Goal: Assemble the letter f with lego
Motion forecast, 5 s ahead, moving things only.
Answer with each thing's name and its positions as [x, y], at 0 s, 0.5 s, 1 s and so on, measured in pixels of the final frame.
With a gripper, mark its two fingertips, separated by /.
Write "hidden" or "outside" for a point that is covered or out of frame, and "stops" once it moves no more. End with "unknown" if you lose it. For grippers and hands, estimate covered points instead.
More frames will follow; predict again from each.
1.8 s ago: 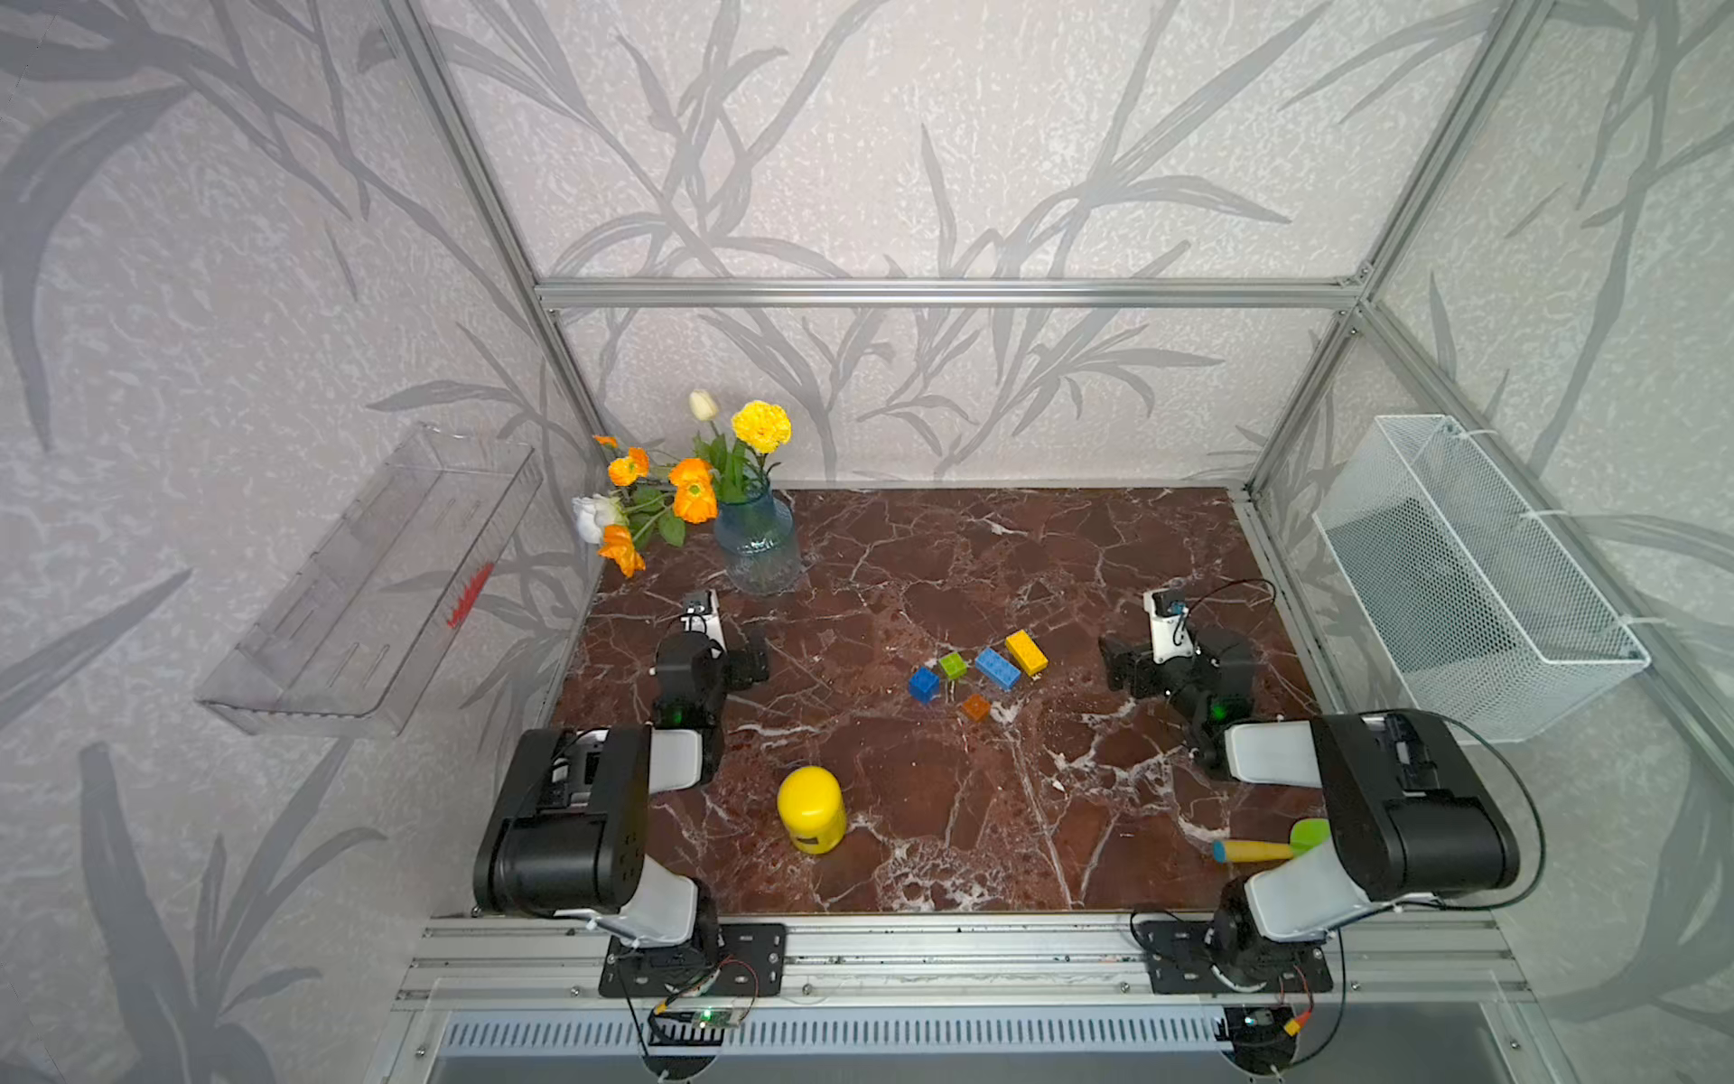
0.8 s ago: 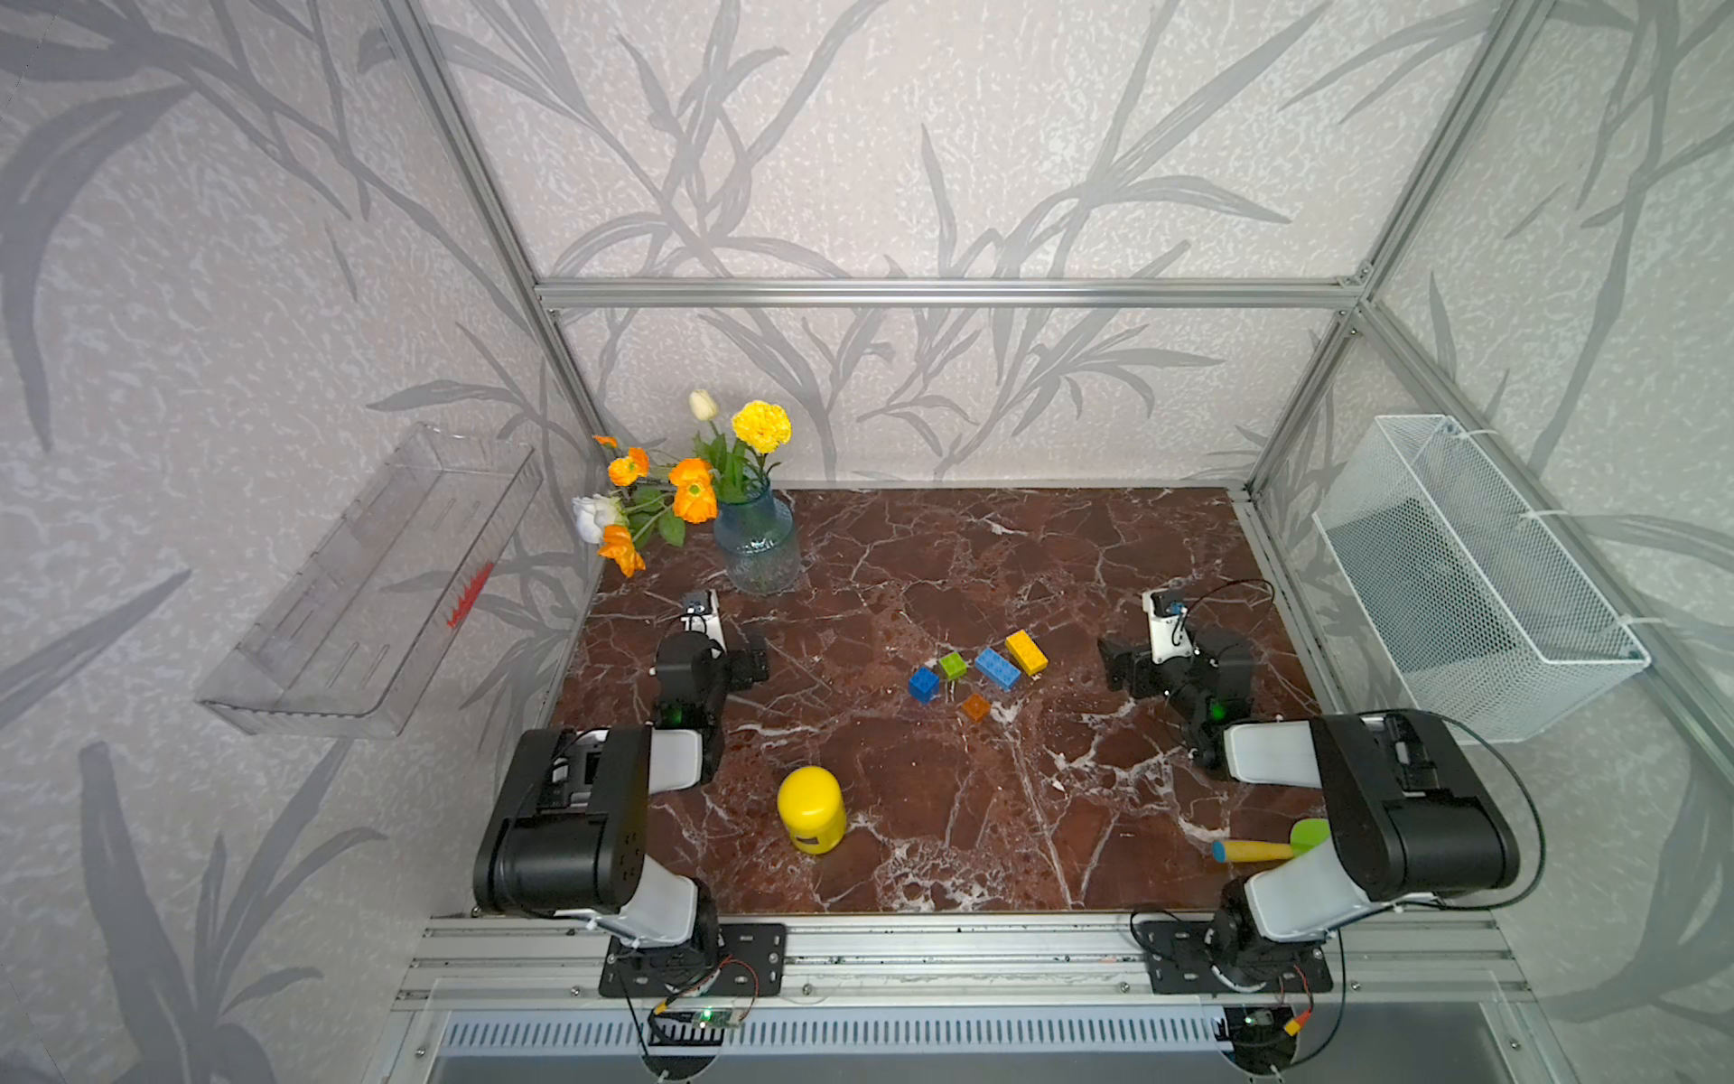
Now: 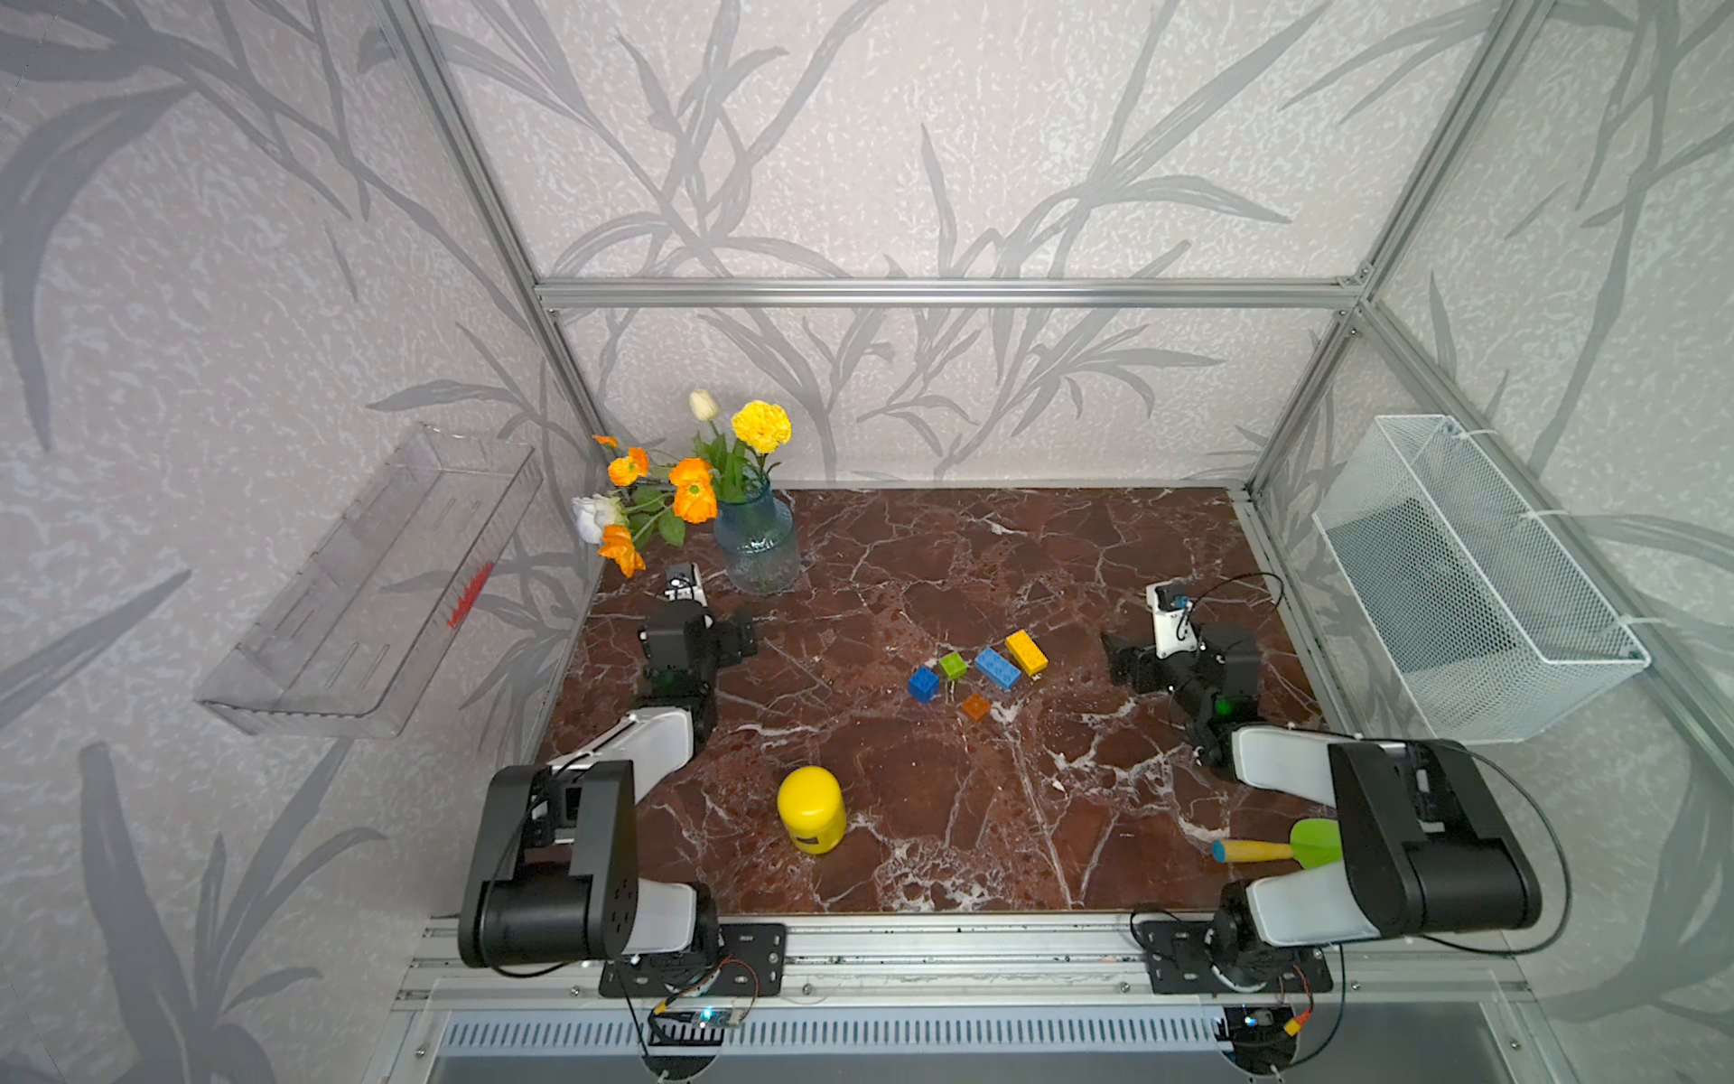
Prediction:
dark blue square lego brick: [924, 683] [924, 683] [924, 683] [924, 683] [924, 683] [924, 683] [924, 683] [924, 685] [924, 688] hidden [989, 705]
robot's left gripper: [669, 620]/[738, 608] [703, 597]/[777, 597] [800, 643]/[866, 668] [816, 687]/[879, 724] [823, 693]/[883, 732] stops
robot's right gripper: [1104, 635]/[1160, 621] [1083, 582]/[1133, 567] [981, 640]/[1014, 618] [927, 691]/[954, 668] [905, 684]/[928, 662] [903, 684]/[922, 666] [906, 686]/[922, 670] [910, 689]/[924, 675] [913, 696]/[929, 680] [919, 692]/[933, 678] [982, 716]/[997, 701]

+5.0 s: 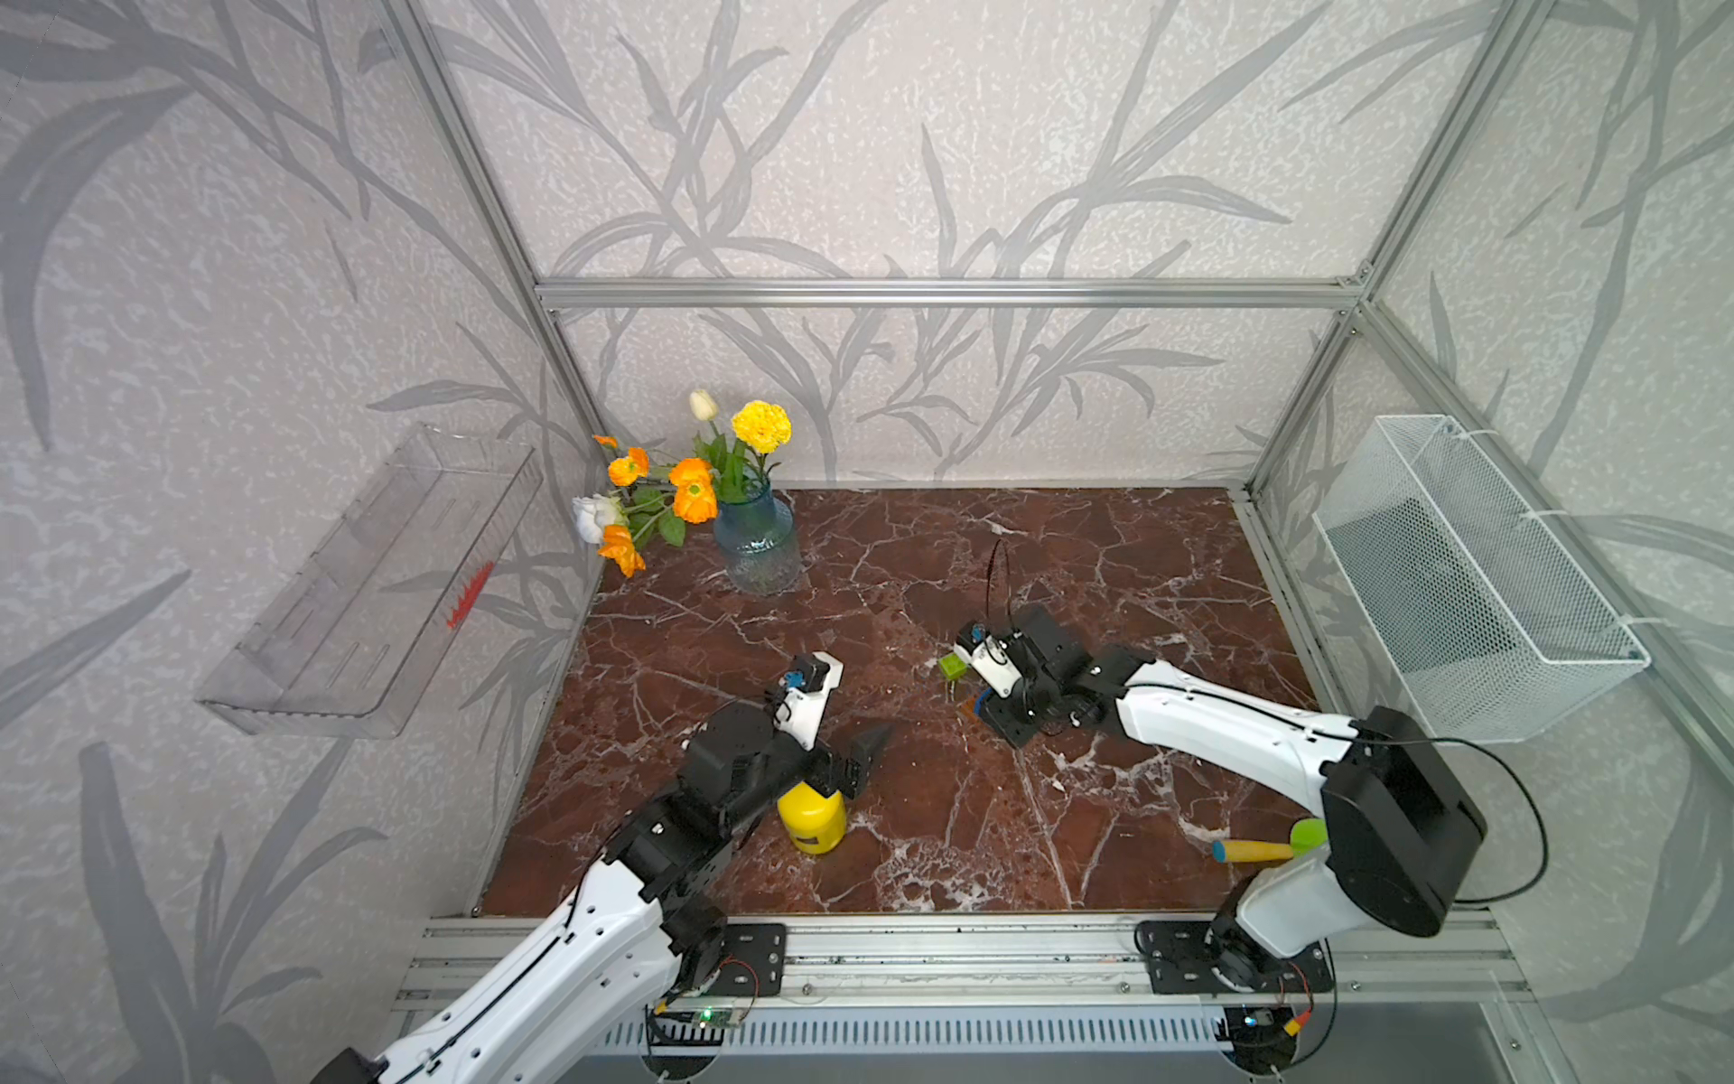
dark blue square lego brick: [989, 705] [997, 745] [980, 759] stops
robot's left gripper: [831, 687]/[891, 728] [840, 688]/[898, 728] [841, 689]/[899, 729] [841, 688]/[899, 730] [841, 686]/[898, 728] [859, 700]/[912, 748] [886, 725]/[933, 783] [887, 725]/[935, 785] [891, 728]/[937, 790] stops
robot's right gripper: [982, 716]/[997, 701] [989, 758]/[1003, 743] [974, 781]/[987, 764] [961, 780]/[974, 761] [960, 779]/[980, 751] [989, 685]/[1016, 662] [982, 673]/[1003, 655] stops

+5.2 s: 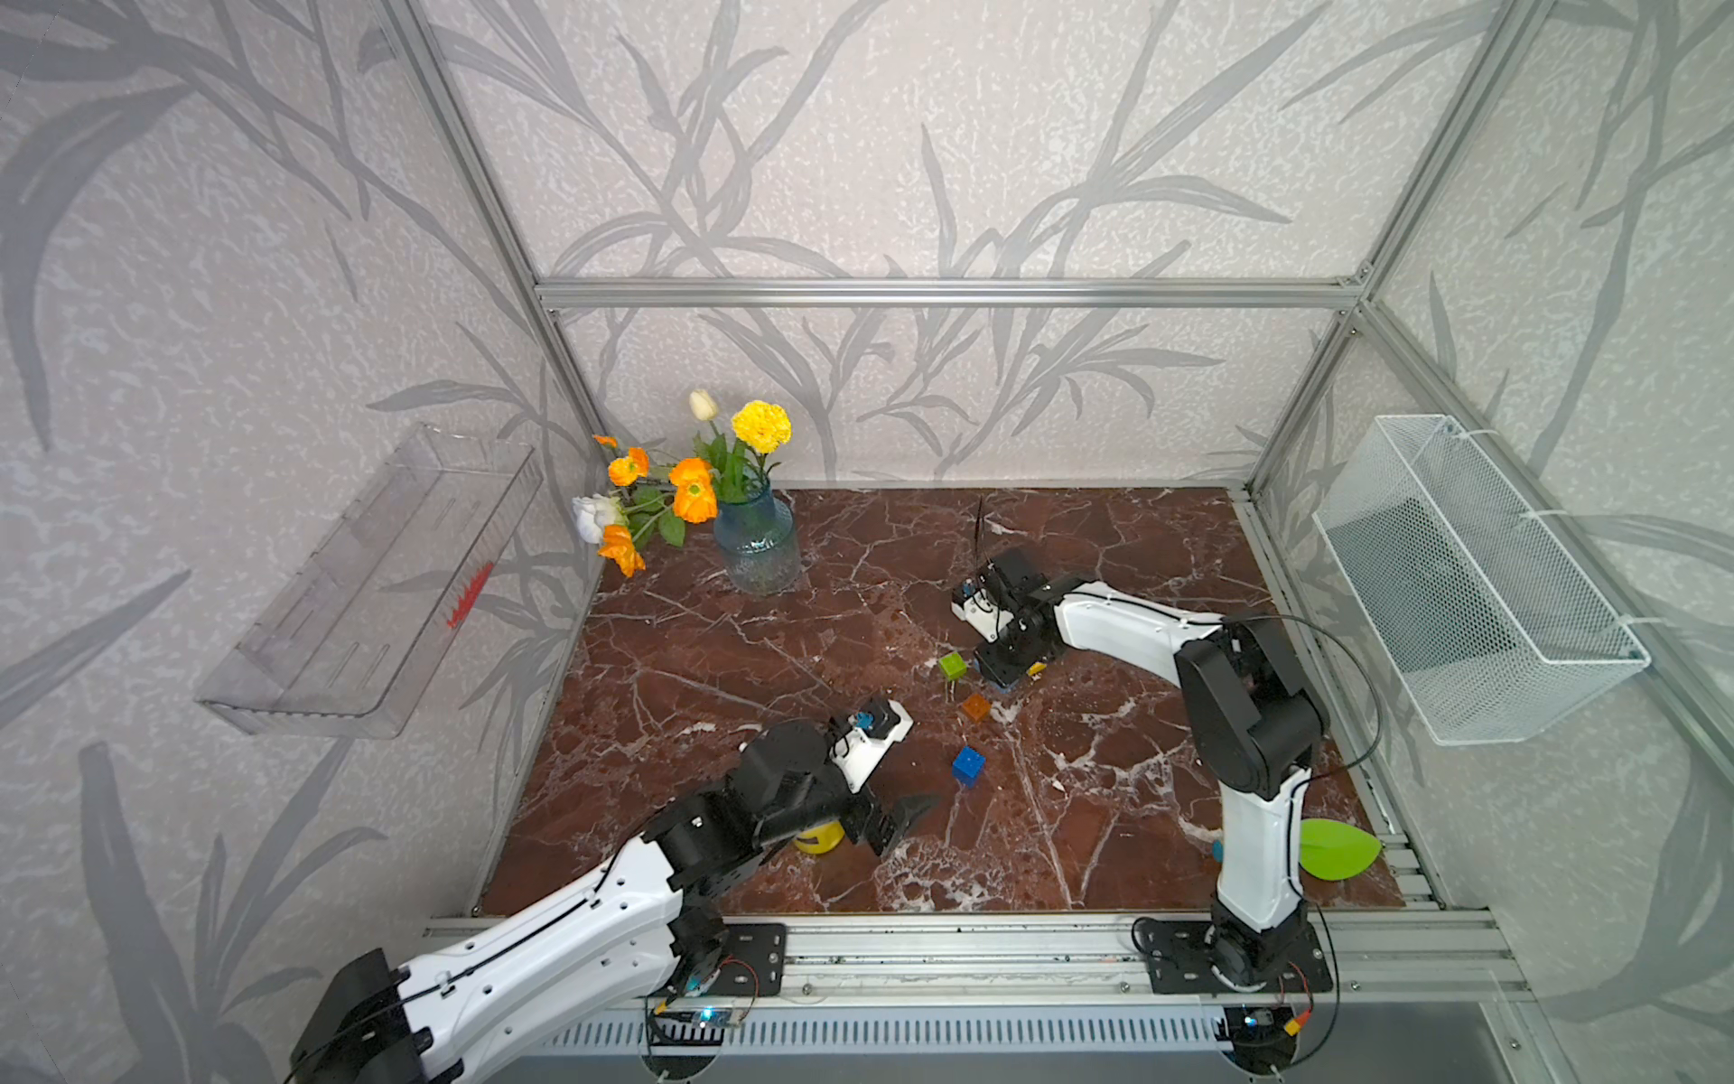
light blue long lego brick: [997, 669] [999, 665] hidden [989, 729] [981, 751] [975, 756] [970, 759] [967, 762] [965, 762] [959, 763] [945, 757]
robot's left gripper: [893, 735]/[937, 799] [878, 735]/[927, 794] [863, 739]/[914, 797] stops
robot's right gripper: [983, 673]/[999, 660] [985, 672]/[999, 661] [976, 663]/[990, 650] [974, 726]/[987, 710] [973, 758]/[985, 741] [967, 762]/[978, 744] [962, 768]/[974, 750] [958, 769]/[971, 751] [955, 767]/[967, 750] [945, 769]/[957, 752] [937, 763]/[949, 745]

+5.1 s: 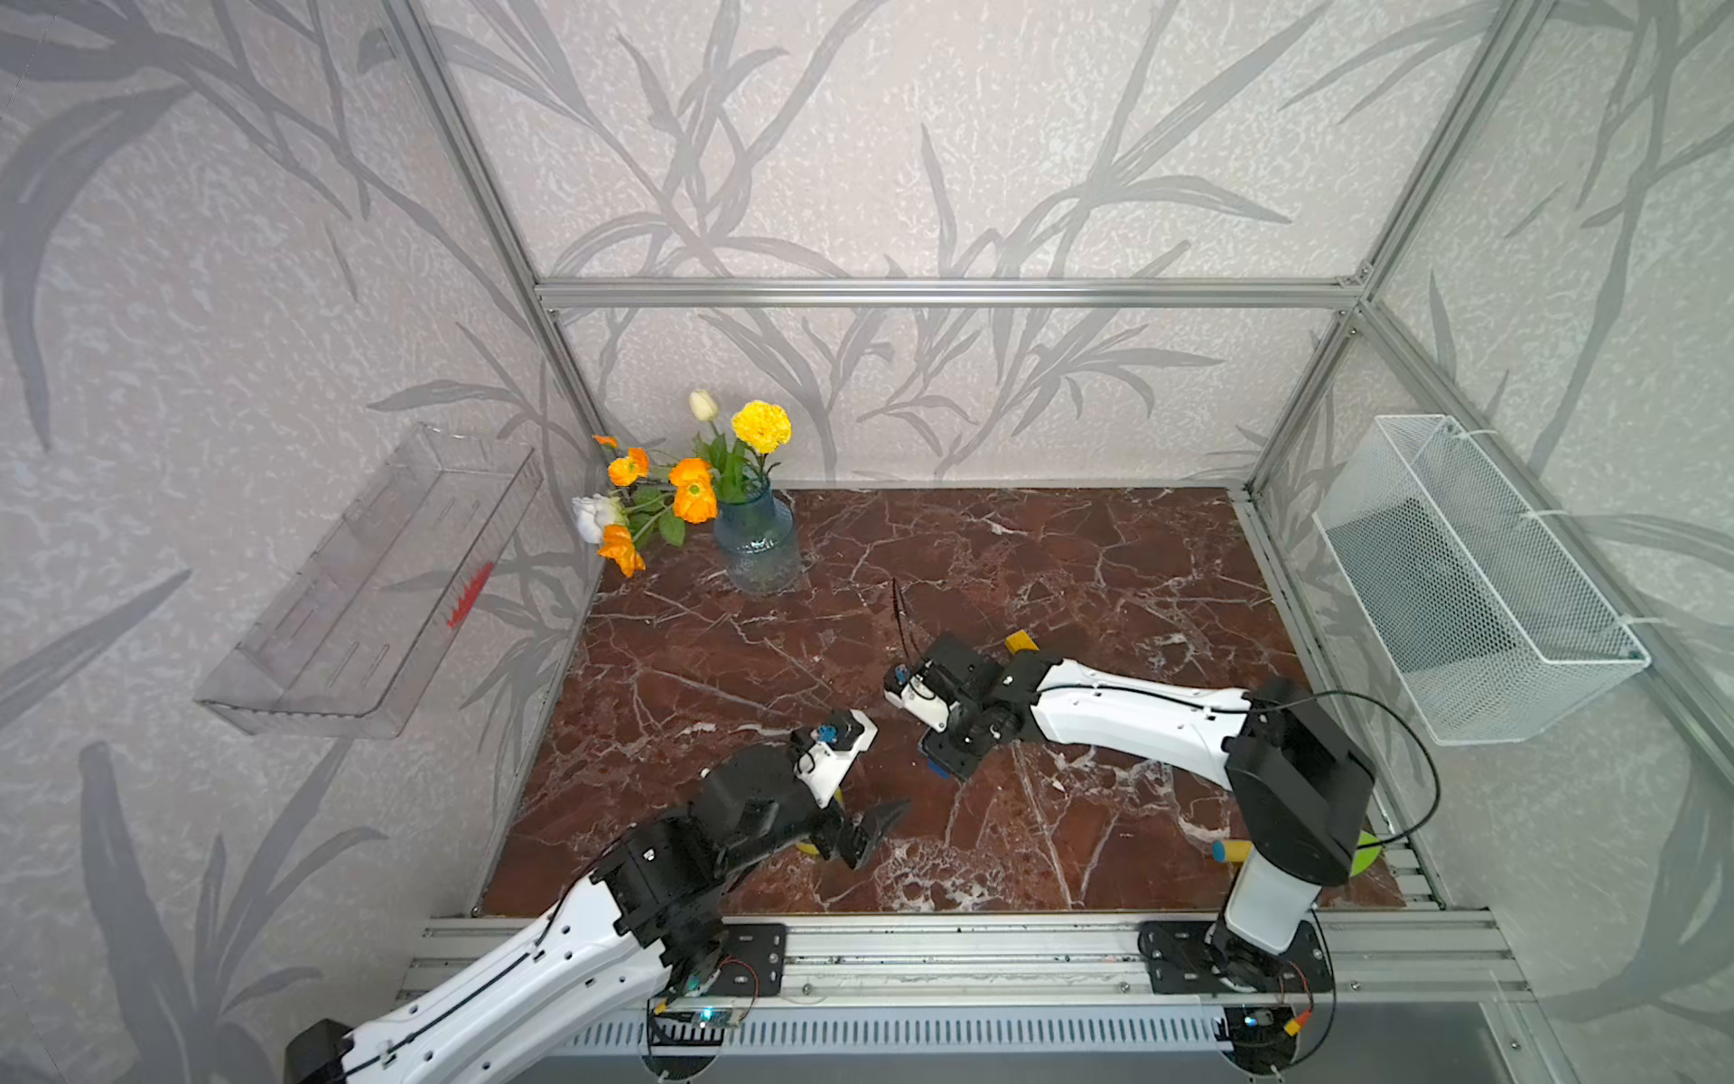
robot's right gripper: [934, 757]/[945, 740] [925, 740]/[936, 723] [929, 752]/[946, 725] [949, 700]/[970, 676] [954, 687]/[973, 668] [942, 676]/[963, 657] [936, 668]/[956, 650] stops

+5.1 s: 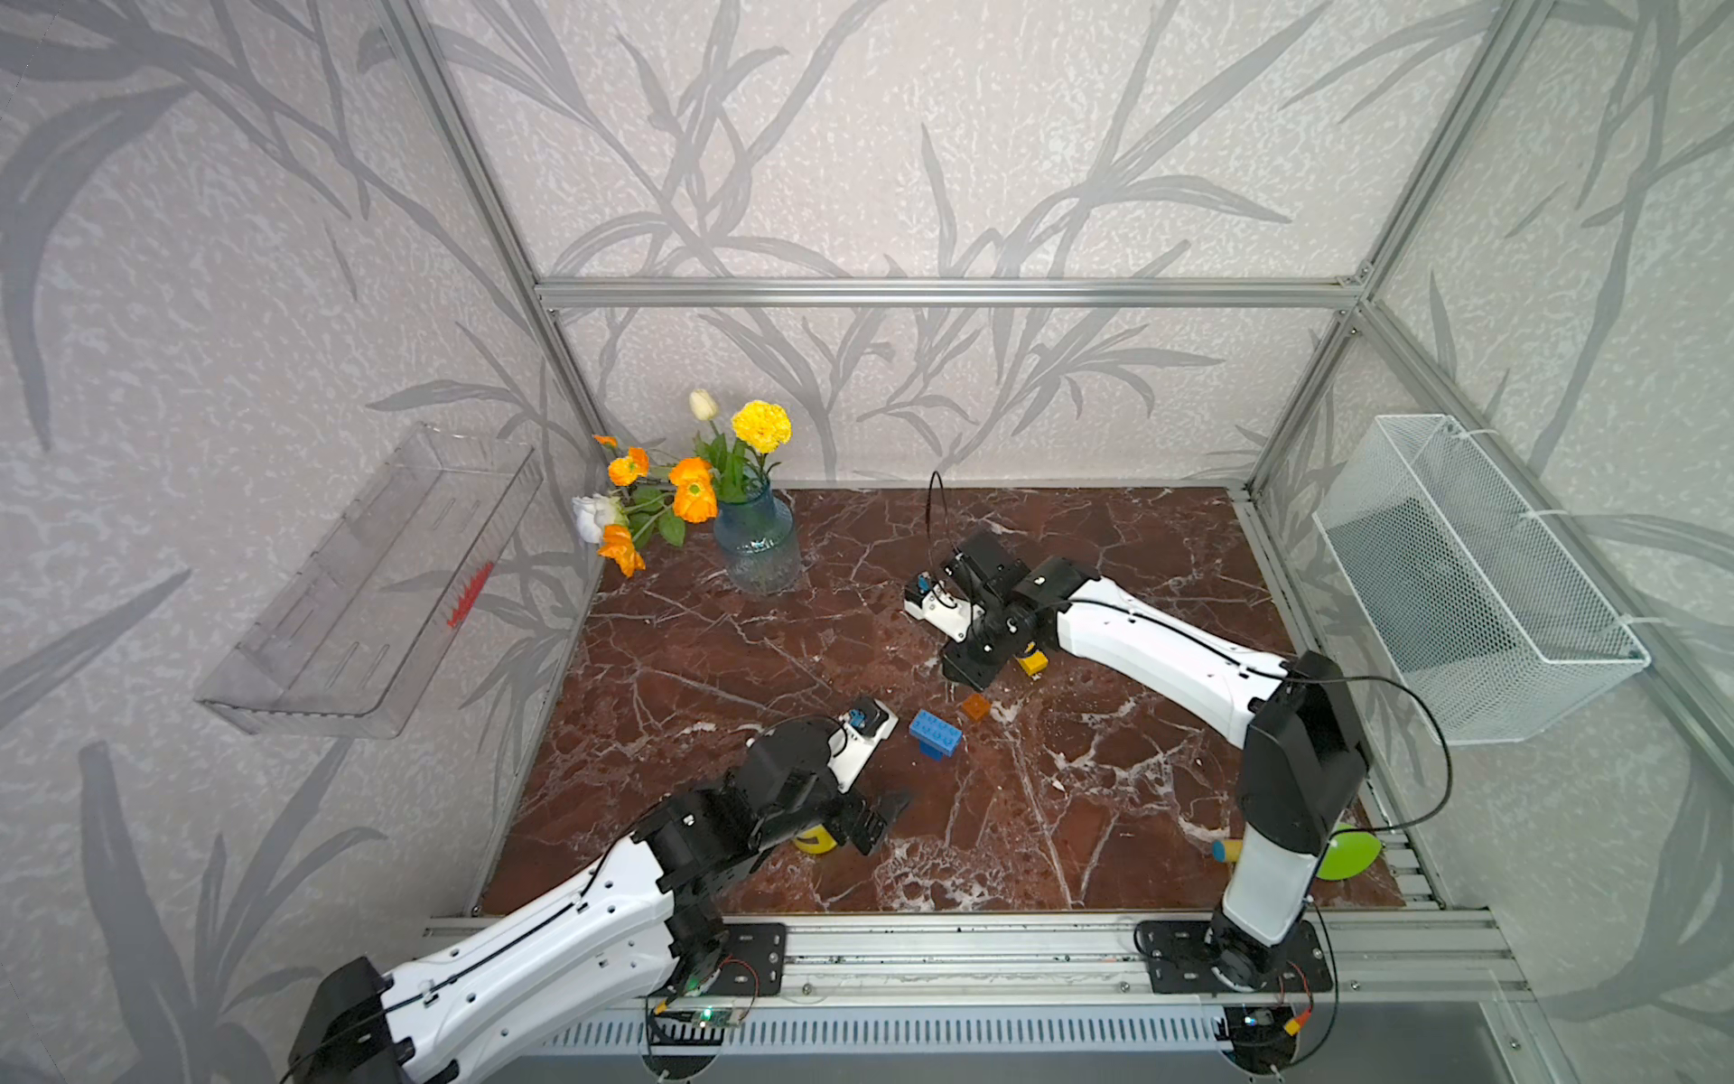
dark blue square lego brick: [932, 740] [932, 740] [932, 740] [932, 740] [932, 740] [932, 741] [931, 743] [926, 741] [933, 716] [947, 686] [956, 675]
light blue long lego brick: [935, 732] [935, 732] [935, 732] [935, 732] [935, 733] [934, 735] [931, 737] [927, 733] [934, 708] [950, 677] [959, 664]
robot's left gripper: [862, 741]/[913, 797] [861, 736]/[913, 793] [860, 736]/[912, 793] [860, 736]/[912, 794] [860, 737]/[912, 795] [860, 737]/[912, 795] [860, 737]/[912, 795] [860, 737]/[912, 795] [857, 723]/[913, 776] [851, 678]/[911, 718] [881, 691]/[929, 733]
robot's right gripper: [945, 675]/[957, 660] [936, 721]/[947, 704] [932, 731]/[942, 713] [932, 735]/[942, 717] [930, 734]/[940, 716] [927, 736]/[937, 719] [926, 738]/[935, 720] [920, 733]/[932, 716] [930, 701]/[943, 686] [948, 669]/[961, 656] [952, 657]/[965, 644]

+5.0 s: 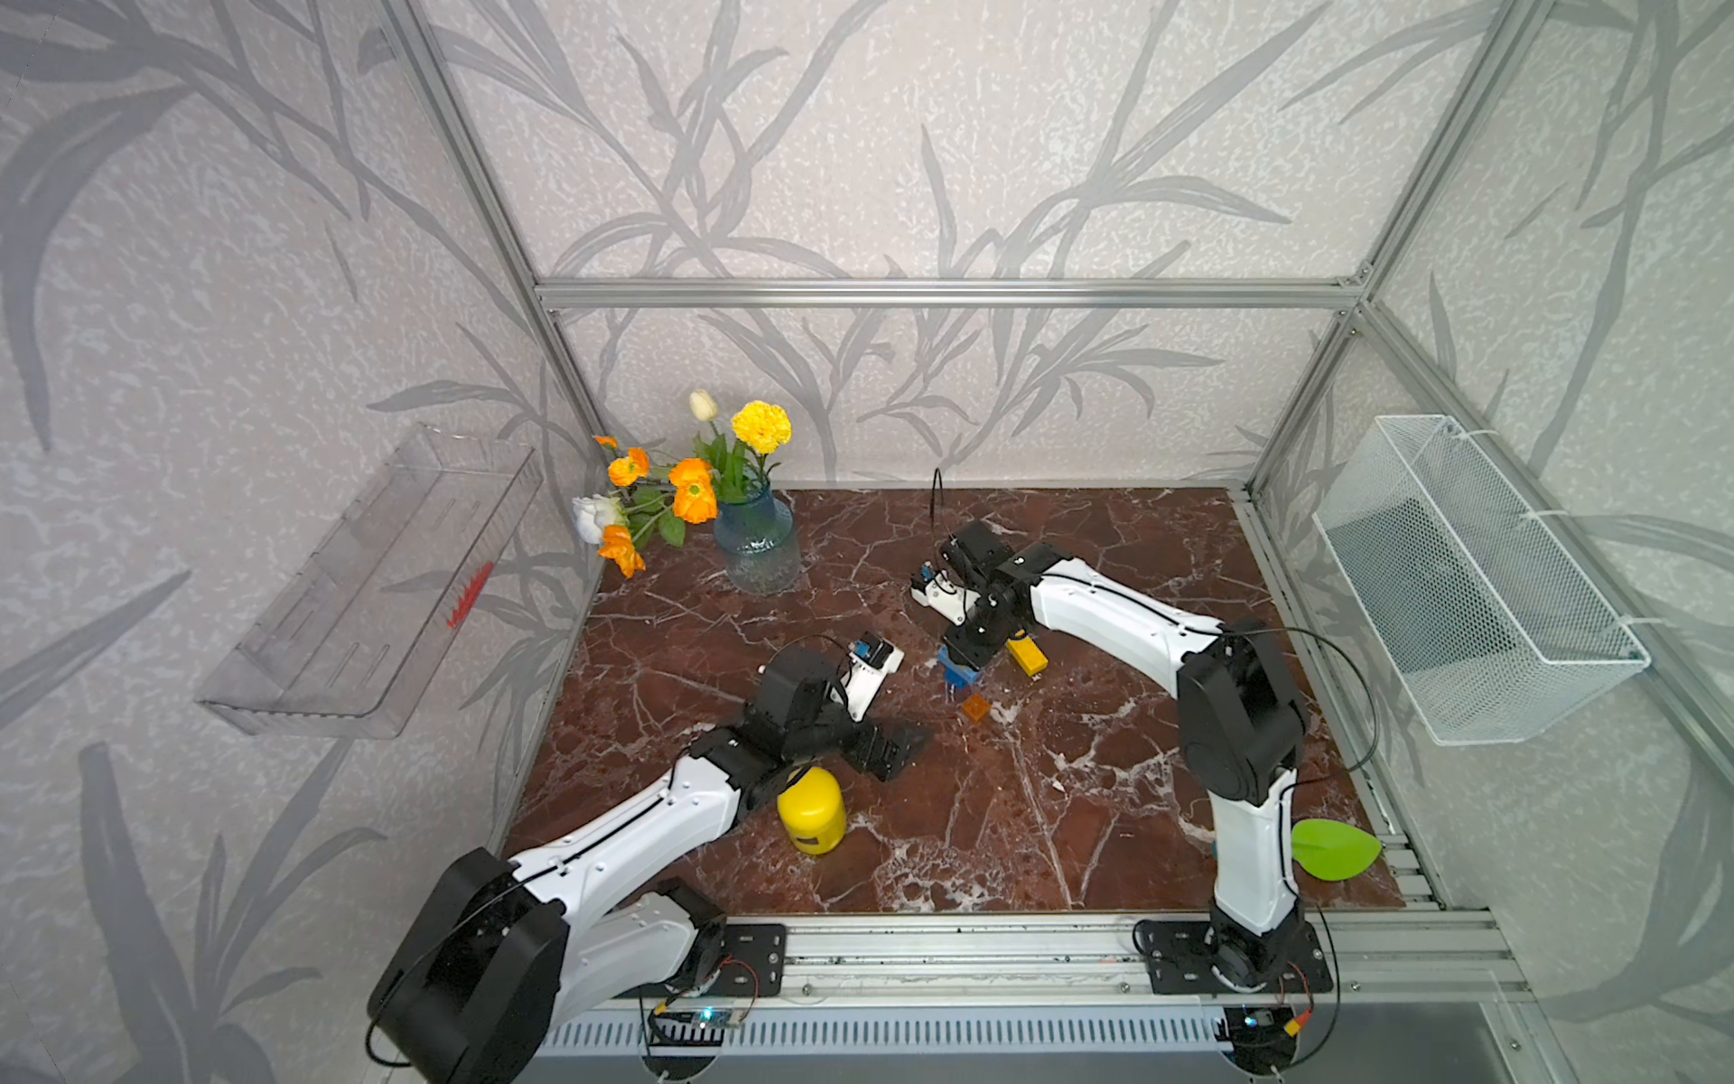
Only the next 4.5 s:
robot's right gripper: [952, 657]/[965, 644] [949, 659]/[965, 642] [960, 651]/[981, 630] [987, 715]/[1010, 695] [971, 715]/[994, 698] [968, 719]/[989, 703] [966, 715]/[984, 701] [967, 713]/[981, 702] [971, 710]/[985, 699] [977, 700]/[990, 687]

